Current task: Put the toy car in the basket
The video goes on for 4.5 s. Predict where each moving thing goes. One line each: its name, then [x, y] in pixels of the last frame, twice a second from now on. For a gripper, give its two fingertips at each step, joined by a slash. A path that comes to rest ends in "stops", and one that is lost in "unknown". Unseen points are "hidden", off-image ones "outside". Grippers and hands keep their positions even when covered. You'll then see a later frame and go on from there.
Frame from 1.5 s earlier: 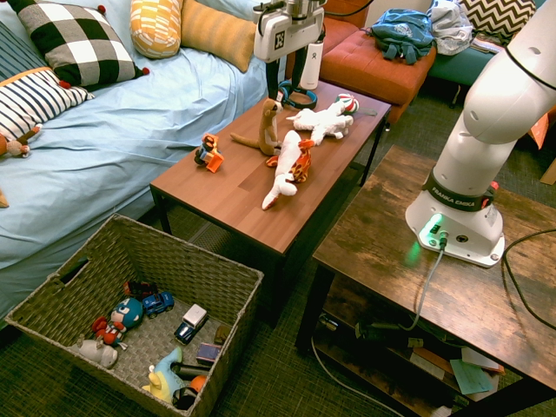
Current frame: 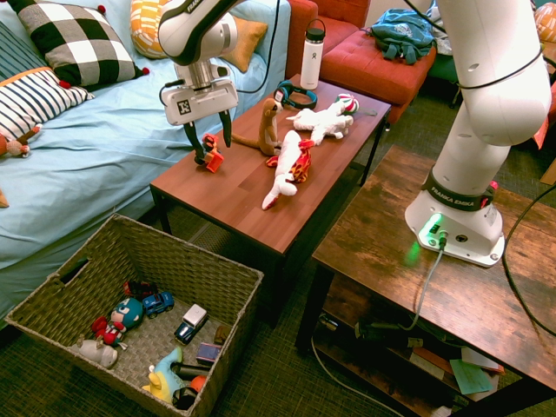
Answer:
orange toy bulldozer: [208, 154] [208, 154] [208, 154] [207, 154] [204, 154] [191, 143] [157, 120] [150, 161] [167, 248] [185, 335]
robot gripper: [202, 157]/[228, 147] [199, 161]/[224, 149] [196, 164]/[220, 151] [195, 165]/[215, 153] [196, 165]/[212, 155] [184, 153]/[201, 144] [150, 132]/[169, 121] [121, 139]/[142, 122] [102, 166]/[125, 143] [84, 193]/[108, 163]

